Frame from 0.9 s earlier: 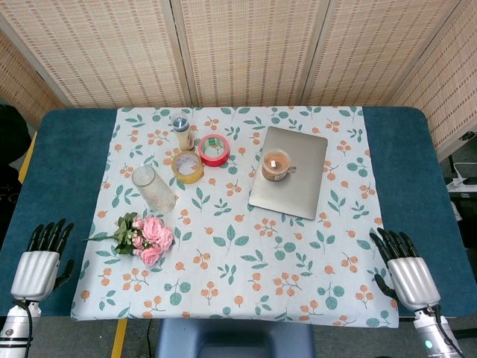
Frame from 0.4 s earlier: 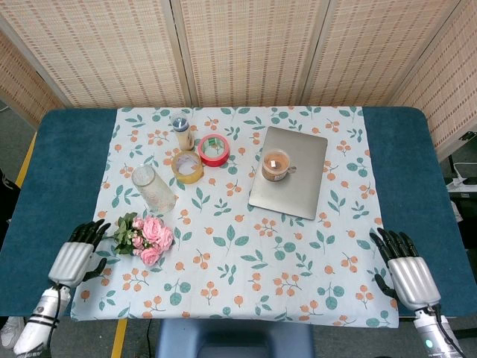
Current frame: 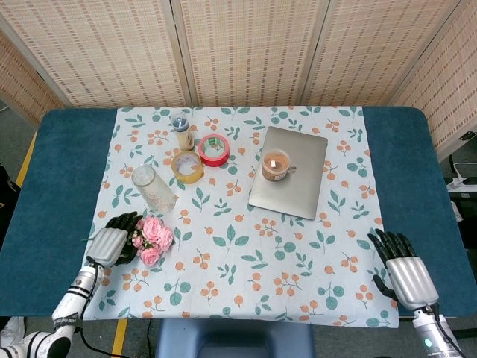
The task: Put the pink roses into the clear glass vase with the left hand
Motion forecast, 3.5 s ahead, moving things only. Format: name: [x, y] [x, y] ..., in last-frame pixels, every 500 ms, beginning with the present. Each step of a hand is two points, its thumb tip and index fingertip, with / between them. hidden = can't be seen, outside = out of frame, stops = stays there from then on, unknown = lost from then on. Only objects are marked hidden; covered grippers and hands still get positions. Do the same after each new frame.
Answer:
pink rose bouquet: [142, 239] [148, 239] [142, 233] [101, 174] [102, 134] [125, 139] [140, 163] [143, 175]
left robot hand: [135, 250]/[142, 216] [146, 248]/[151, 222] [136, 243]/[137, 216] [112, 180]/[113, 143] [117, 142]/[117, 107] [135, 150]/[133, 123] [145, 182]/[139, 155] [149, 203]/[139, 171]

